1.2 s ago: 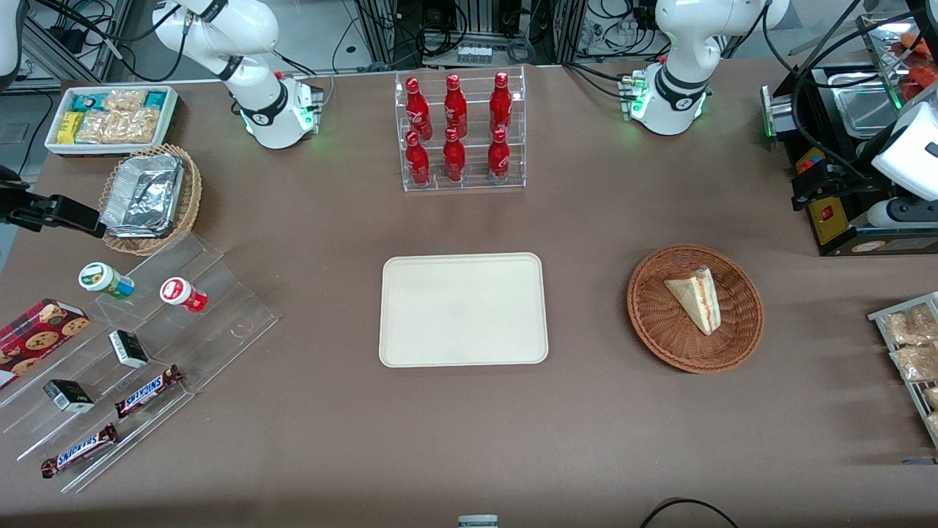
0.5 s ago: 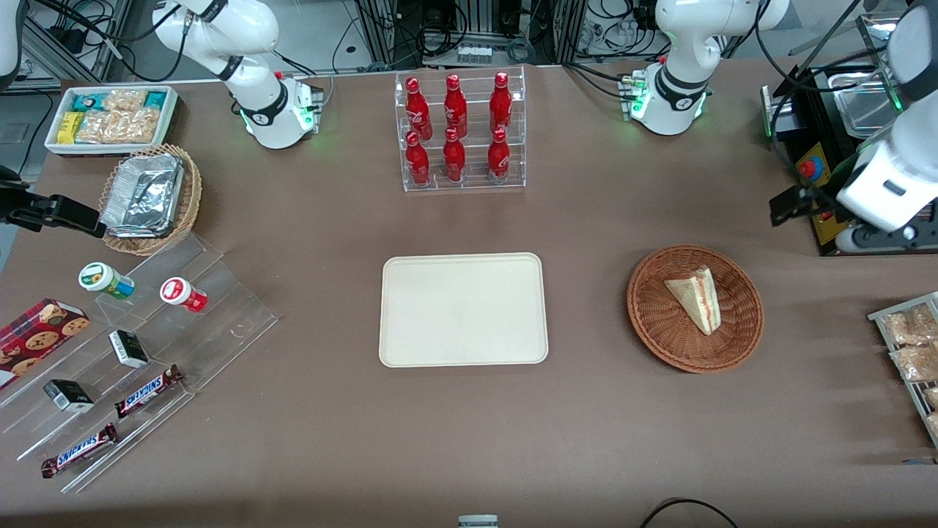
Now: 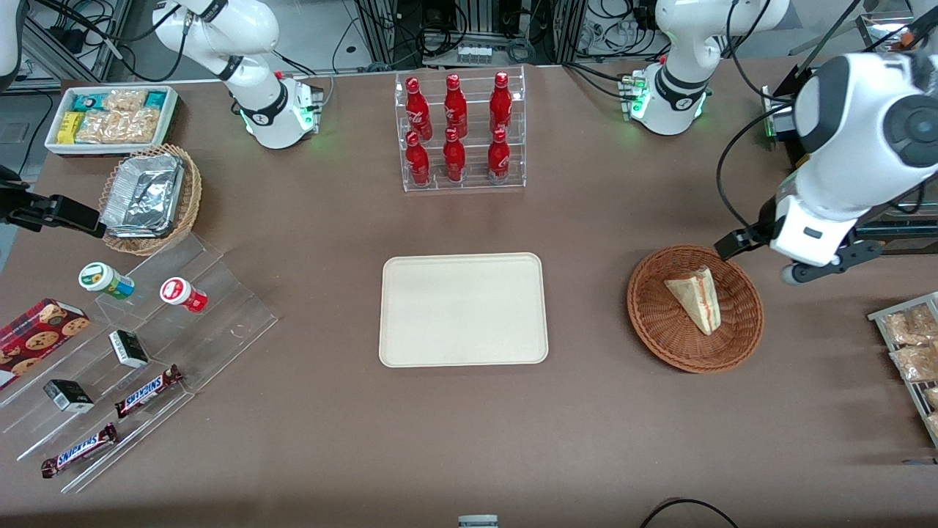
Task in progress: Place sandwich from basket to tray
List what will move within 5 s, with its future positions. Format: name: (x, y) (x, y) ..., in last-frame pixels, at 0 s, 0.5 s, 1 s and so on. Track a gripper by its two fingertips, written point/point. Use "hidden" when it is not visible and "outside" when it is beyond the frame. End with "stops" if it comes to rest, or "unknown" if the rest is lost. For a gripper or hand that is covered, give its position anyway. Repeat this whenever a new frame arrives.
wrapped triangular sandwich: (698, 298) (698, 298) (698, 298) (698, 298) (698, 298) (699, 298) (705, 298) (702, 297) (627, 293) (546, 291) (511, 306)
gripper: (726, 255)/(773, 238) (705, 267)/(747, 252) (699, 275)/(738, 258) (694, 293)/(727, 272) (682, 295)/(714, 274) (684, 287)/(700, 277) (699, 281)/(706, 277) (695, 277)/(702, 274) (616, 260)/(623, 259) (542, 261)/(549, 260) (507, 284)/(513, 283)

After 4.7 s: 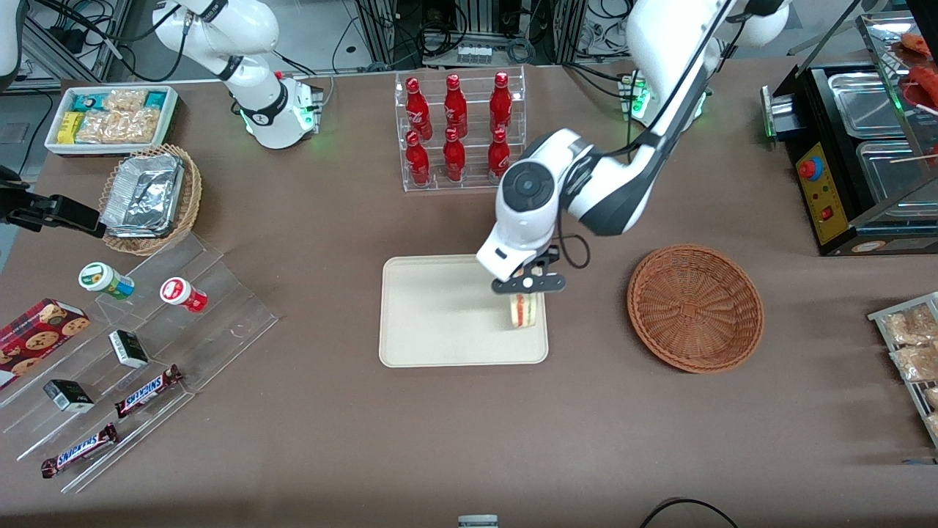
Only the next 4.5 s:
wrapped triangular sandwich: (523, 298) (500, 313) stops
gripper: (521, 270)/(528, 270) (500, 292)/(506, 292) (495, 296)/(501, 295) (485, 293)/(506, 292) (473, 296)/(513, 295) (479, 298)/(521, 296) (556, 311)/(603, 306) (648, 308)/(697, 304) (718, 255)/(771, 251) (758, 192)/(818, 191)

